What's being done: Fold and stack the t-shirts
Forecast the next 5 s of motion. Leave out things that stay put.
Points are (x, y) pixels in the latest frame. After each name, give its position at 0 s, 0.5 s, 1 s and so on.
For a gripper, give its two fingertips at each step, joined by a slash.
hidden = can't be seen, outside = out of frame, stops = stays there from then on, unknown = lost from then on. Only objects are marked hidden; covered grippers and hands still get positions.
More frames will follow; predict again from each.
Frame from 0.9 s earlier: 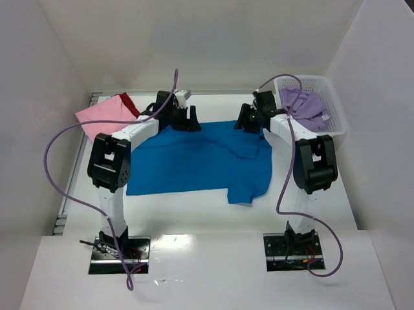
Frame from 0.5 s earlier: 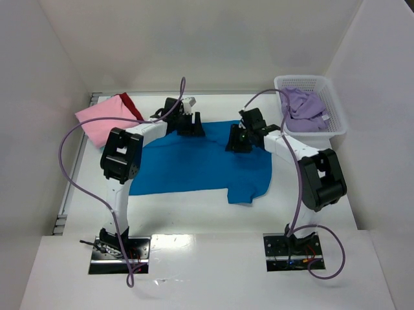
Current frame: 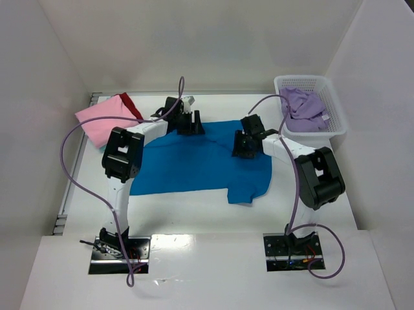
robot's right gripper: (232, 156)/(241, 157) (233, 155)/(244, 156) (235, 151)/(241, 152) (239, 145)/(239, 145) (238, 144)/(238, 144) (237, 155)/(239, 155) (228, 149)/(239, 153) (219, 153)/(231, 156) (222, 156)/(234, 159) (226, 152)/(232, 153) (227, 148)/(227, 148)

